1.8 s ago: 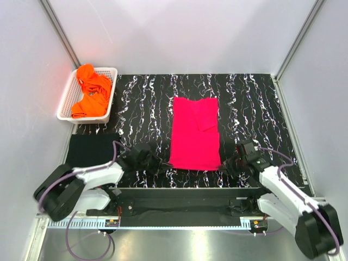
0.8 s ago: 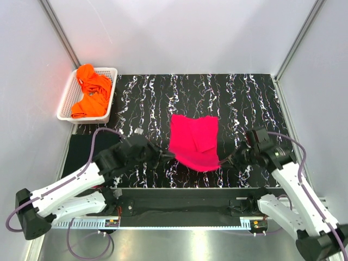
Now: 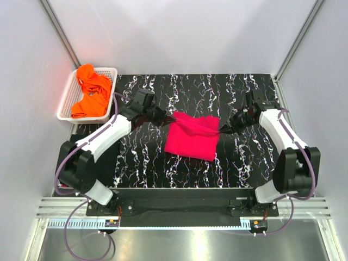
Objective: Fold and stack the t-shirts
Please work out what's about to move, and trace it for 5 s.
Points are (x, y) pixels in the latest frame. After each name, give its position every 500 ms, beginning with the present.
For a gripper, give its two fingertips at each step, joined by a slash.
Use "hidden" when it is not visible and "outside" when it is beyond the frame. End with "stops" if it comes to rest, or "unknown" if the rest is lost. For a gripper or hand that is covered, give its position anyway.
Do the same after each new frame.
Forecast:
pink t-shirt: (193, 137) (194, 133) (194, 129) (194, 127) stops
robot's left gripper: (175, 119)/(175, 119) (178, 109)/(178, 109) (177, 108)/(177, 108) (176, 107)/(176, 106) (164, 106)/(172, 101) (168, 115)/(179, 112) (171, 112)/(181, 110) (174, 111)/(176, 111) (170, 111)/(177, 109) (169, 113)/(177, 110) (148, 108)/(162, 102)
robot's right gripper: (218, 132)/(218, 132) (219, 121)/(219, 121) (219, 115)/(219, 115) (217, 113)/(217, 113) (224, 101)/(229, 109) (218, 108)/(225, 117) (216, 111)/(223, 119) (216, 112)/(219, 115) (215, 109)/(218, 113) (213, 113)/(221, 121) (184, 144)/(196, 132)

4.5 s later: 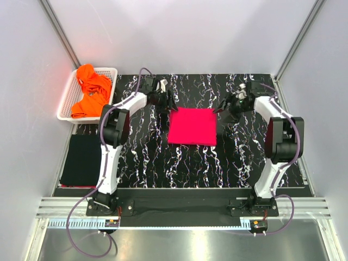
pink t-shirt: (192, 127) (192, 127) (192, 127) (192, 127) (192, 127) (192, 127) (191, 128) (188, 129) (171, 134) (147, 140) (121, 133)
robot's left gripper: (169, 113)/(177, 110) (148, 108)/(162, 102) (139, 125)/(150, 113) (141, 131)/(151, 118) (154, 131)/(162, 118) (171, 129)/(177, 116) (175, 124)/(180, 111) (178, 118)/(178, 118) (161, 116)/(161, 116) (135, 122)/(135, 122) (111, 110)/(111, 110)
robot's right gripper: (213, 113)/(221, 121) (184, 144)/(196, 132) (178, 150)/(181, 139) (177, 141)/(177, 141) (177, 136)/(177, 136) (182, 131)/(182, 131) (182, 130)/(182, 130) (181, 136)/(185, 129) (195, 138)/(209, 125) (200, 146)/(214, 133) (198, 149)/(212, 136)

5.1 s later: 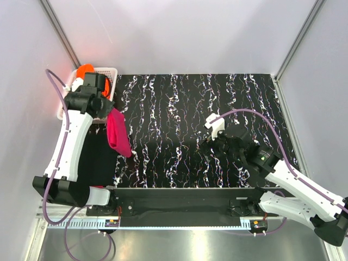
pink t-shirt: (117, 132) (106, 136) (102, 133) (99, 128) (97, 125) (96, 133) (95, 143) (96, 150) (93, 156) stops
robot's left gripper: (108, 110)/(108, 110) (89, 118)/(89, 118) (80, 119)/(80, 119) (81, 111)/(81, 111) (78, 104)/(78, 104) (73, 132)/(73, 132) (71, 147)/(71, 147) (73, 164)/(73, 163) (75, 159)/(77, 140) (157, 151)/(173, 141) (175, 166)/(177, 159)
robot's right gripper: (198, 149)/(212, 136) (198, 151)/(211, 138) (199, 153)/(212, 140) (199, 154)/(212, 142) (197, 155)/(211, 143) (197, 156)/(210, 144) (196, 156)/(209, 145) (196, 156)/(209, 144) (196, 157)/(209, 145) (194, 152)/(210, 148) (206, 164)/(215, 173)

